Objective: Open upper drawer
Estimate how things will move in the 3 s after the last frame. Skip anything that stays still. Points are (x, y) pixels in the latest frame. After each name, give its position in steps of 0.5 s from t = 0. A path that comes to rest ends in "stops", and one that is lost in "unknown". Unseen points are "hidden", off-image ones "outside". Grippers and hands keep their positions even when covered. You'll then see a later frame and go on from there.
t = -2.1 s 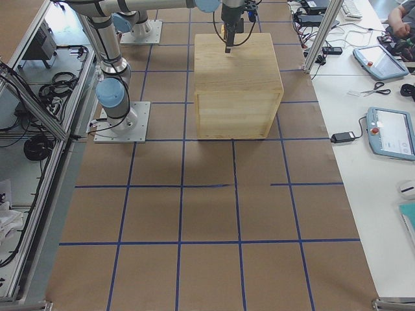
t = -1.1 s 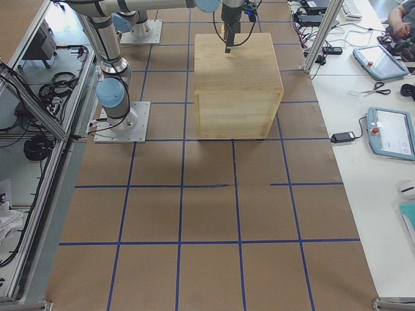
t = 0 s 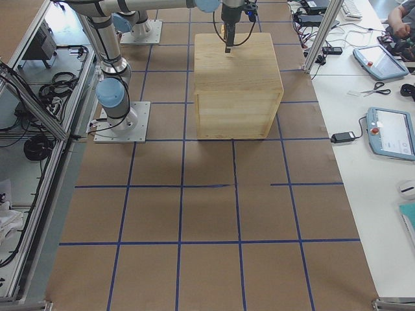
wooden drawer: hidden hidden (233, 45) (232, 39) stops

